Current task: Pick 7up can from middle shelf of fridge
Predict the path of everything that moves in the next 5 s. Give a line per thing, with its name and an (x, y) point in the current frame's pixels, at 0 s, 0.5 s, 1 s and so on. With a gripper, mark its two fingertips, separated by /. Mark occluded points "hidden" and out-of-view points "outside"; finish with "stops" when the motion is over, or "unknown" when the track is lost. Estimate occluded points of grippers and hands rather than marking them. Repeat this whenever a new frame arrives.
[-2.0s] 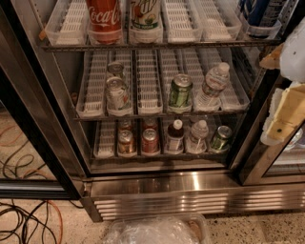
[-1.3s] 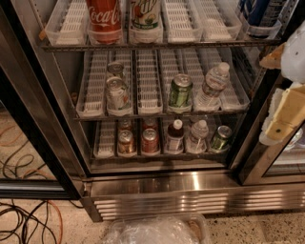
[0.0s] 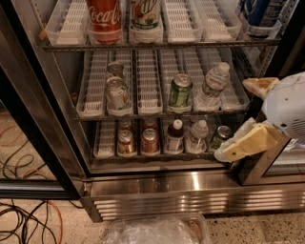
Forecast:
robot gripper: (217, 155)/(244, 83) (213, 152)/(241, 80) (212, 149)/(242, 80) (206, 146)/(242, 82) (188, 147)/(229, 85) (169, 148)/(214, 88) (150, 147)/(201, 93) (148, 147)/(202, 94) (147, 146)/(205, 97) (146, 144)/(204, 101) (145, 143)/(204, 104)

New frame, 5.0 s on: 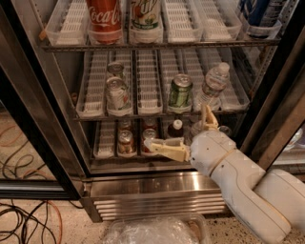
robot gripper: (145, 143)/(204, 104) (142, 143)/(200, 105) (139, 142)/(197, 105) (142, 141)/(200, 108) (142, 143)/(201, 110) (145, 151)/(202, 113) (145, 152)/(201, 113) (140, 146)/(193, 107) (132, 142)/(184, 103) (106, 143)/(159, 109) (108, 142)/(161, 107)

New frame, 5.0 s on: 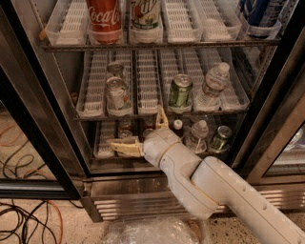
robot gripper: (108, 142)/(161, 107) (103, 142)/(157, 107) (93, 142)/(149, 106) (86, 141)/(143, 104) (80, 139)/(138, 102) (77, 135)/(132, 101) (82, 127)/(125, 102) (90, 121)/(115, 107) (82, 127)/(125, 103) (76, 137)/(133, 101) (78, 135)/(132, 101)

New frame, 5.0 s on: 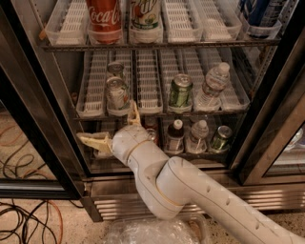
robot gripper: (78, 135)/(132, 101) (86, 125)/(129, 99) (88, 122)/(134, 98) (91, 119)/(134, 97) (94, 117)/(131, 97) (97, 109)/(132, 90) (98, 102)/(133, 86) (99, 100)/(134, 84) (100, 97)/(135, 82) (101, 96)/(135, 82) (103, 94)/(131, 84)

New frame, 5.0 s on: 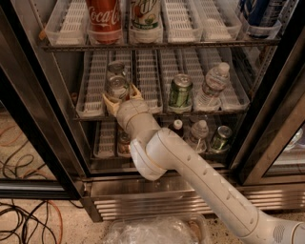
white 7up can: (119, 93) (119, 93) (119, 93) (117, 89) (113, 83) (112, 84) (118, 89) (112, 105) (98, 118) (111, 120) (138, 120)
robot gripper: (103, 94)/(131, 84) (104, 94)/(131, 84) (104, 93)/(131, 84) (102, 91)/(128, 80) (97, 87)/(124, 73) (97, 91)/(123, 73) (104, 99)/(127, 76) (99, 116)/(119, 91) (83, 130)/(106, 104) (96, 134)/(119, 107) (124, 131)/(148, 108)

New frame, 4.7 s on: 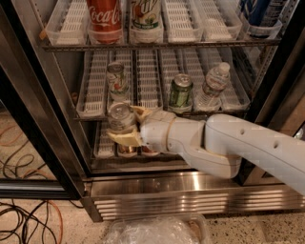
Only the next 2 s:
white 7up can: (122, 120) (146, 120) (151, 125) (146, 133) (142, 140)
robot gripper: (108, 133)/(132, 107) (131, 130)/(156, 109) (136, 136)/(160, 113) (132, 146)/(155, 120) (127, 156)/(149, 126)

